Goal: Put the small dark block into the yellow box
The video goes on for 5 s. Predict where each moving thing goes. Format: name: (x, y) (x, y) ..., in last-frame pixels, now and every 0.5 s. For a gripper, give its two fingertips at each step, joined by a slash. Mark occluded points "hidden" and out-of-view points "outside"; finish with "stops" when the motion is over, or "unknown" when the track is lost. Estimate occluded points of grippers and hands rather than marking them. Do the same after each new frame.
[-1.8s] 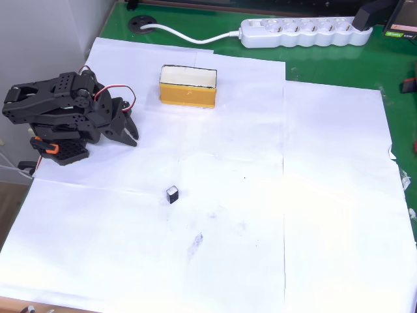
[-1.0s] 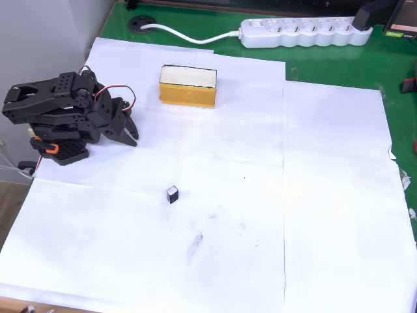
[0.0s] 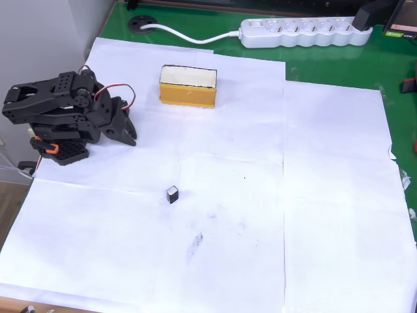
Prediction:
black robot gripper: (136, 145)/(136, 139) (137, 137)/(139, 130) (139, 129)/(141, 121) (149, 118)/(162, 104) (156, 126)/(180, 107) (161, 140)/(185, 122) (160, 161)/(183, 143) (157, 179)/(183, 160) (156, 190)/(184, 170) (158, 197)/(185, 176) (162, 202)/(186, 179)

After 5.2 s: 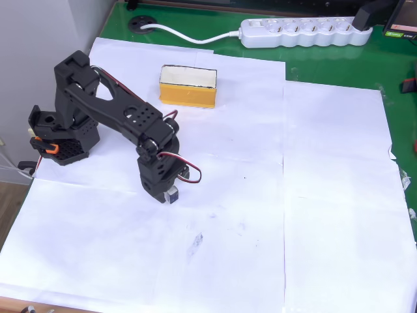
small dark block: (172, 194) (172, 194) (172, 194) (171, 196) (171, 196) (172, 190) (184, 133) (192, 72) (181, 59) hidden hidden
black robot gripper: (164, 202)/(187, 179) (161, 204)/(182, 184) (163, 206)/(180, 190) (165, 206)/(178, 194) (165, 203)/(178, 193) (166, 196)/(177, 187) (179, 139)/(188, 128) (188, 77)/(195, 67) (180, 64)/(183, 57) (182, 63)/(182, 53) (186, 64)/(183, 51)

